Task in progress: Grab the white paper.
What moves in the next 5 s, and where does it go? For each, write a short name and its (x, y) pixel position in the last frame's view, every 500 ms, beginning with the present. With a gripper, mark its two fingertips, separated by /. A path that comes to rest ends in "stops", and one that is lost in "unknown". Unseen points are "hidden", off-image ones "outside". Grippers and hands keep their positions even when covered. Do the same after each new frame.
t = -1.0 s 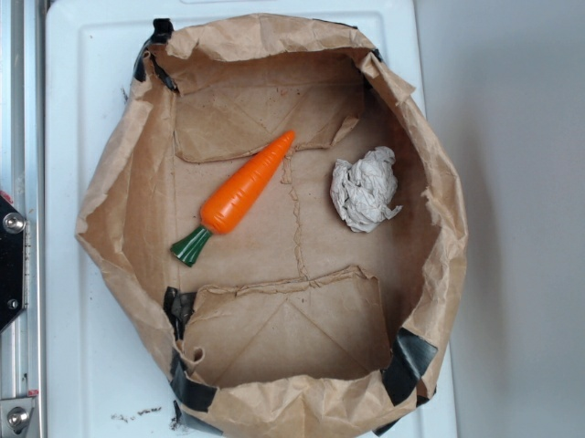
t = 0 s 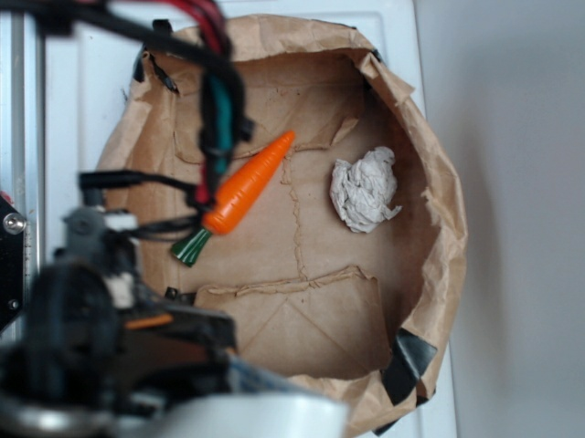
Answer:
black robot gripper: (187, 433)/(174, 306) (248, 319)/(246, 192) (302, 283)/(302, 155) (311, 292)/(311, 167) (320, 301)/(320, 178) (354, 309)/(354, 186) (340, 310)/(340, 183) (335, 278)/(335, 156) (358, 260)/(358, 146) (383, 258)/(383, 151) (384, 261)/(384, 153)

